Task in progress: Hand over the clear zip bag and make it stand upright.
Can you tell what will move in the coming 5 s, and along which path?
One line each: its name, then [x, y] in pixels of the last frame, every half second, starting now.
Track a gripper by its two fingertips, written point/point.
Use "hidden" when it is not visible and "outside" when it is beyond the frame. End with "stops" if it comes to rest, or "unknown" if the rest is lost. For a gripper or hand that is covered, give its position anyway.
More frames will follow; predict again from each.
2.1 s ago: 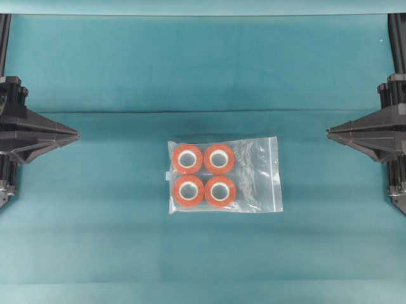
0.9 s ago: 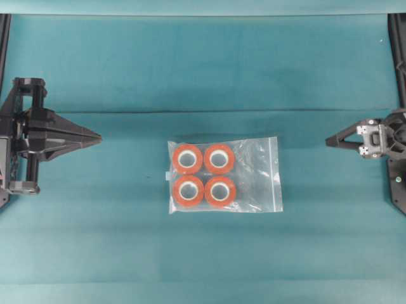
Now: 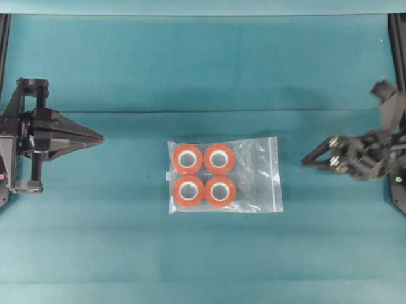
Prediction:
clear zip bag with orange tape rolls: [225, 175] [225, 175] [225, 175] [225, 175] [224, 175] [221, 175] [221, 175] [225, 175] [236, 170] [239, 160] [238, 155]
left gripper: [104, 137]/[104, 140] [103, 137]/[103, 139] [103, 136]/[103, 139] [102, 136]/[102, 139] [101, 135]/[101, 138] [100, 133]/[100, 136] [100, 129]/[100, 131] [103, 123]/[103, 138] [108, 116]/[108, 153] [112, 119]/[112, 155] [113, 119]/[113, 155]
right gripper: [302, 161]/[302, 163] [279, 166]/[279, 168] [259, 170]/[259, 173] [251, 173]/[251, 175] [247, 174]/[247, 177] [251, 175]/[251, 178] [250, 177]/[250, 179] [253, 174]/[253, 177] [260, 162]/[261, 165] [252, 147]/[253, 149] [244, 142]/[246, 143]

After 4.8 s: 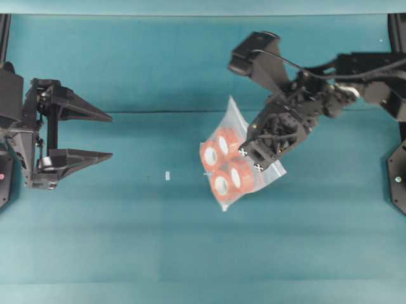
clear zip bag with orange tape rolls: [238, 160] [239, 145] [233, 149] [230, 146] [226, 144] [217, 144] [217, 146] [213, 155] [211, 156] [209, 160] [208, 161]
left gripper: [113, 119]/[113, 155] [113, 119]/[114, 155] [114, 118]/[114, 153] [114, 118]/[115, 153] [114, 118]/[115, 153] [115, 118]/[116, 153] [115, 119]/[116, 154] [115, 119]/[117, 154] [116, 119]/[117, 154] [125, 128]/[126, 163] [150, 138]/[151, 171]
right gripper: [246, 145]/[247, 147] [240, 135]/[242, 137] [233, 131]/[235, 134] [229, 129]/[230, 132] [226, 127]/[226, 130] [221, 126]/[221, 128] [219, 129]/[220, 132] [216, 136]/[216, 139] [213, 139]/[214, 141] [210, 143]/[211, 145] [209, 144]/[210, 146]

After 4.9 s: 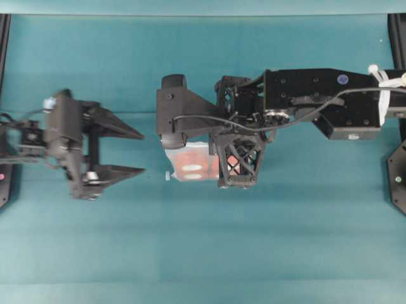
left gripper: [144, 137]/[145, 170] [170, 143]/[171, 175] [188, 147]/[190, 175] [206, 150]/[209, 175] [210, 159]/[212, 175] [210, 162]/[212, 174] stops
right gripper: [209, 144]/[210, 146] [209, 144]/[210, 146] [210, 144]/[210, 147] [210, 145]/[211, 147] [210, 144]/[210, 147] [211, 132]/[211, 152] [226, 119]/[225, 156] [257, 116]/[255, 156] [278, 118]/[276, 157] [288, 119]/[286, 157] [292, 120]/[289, 156]

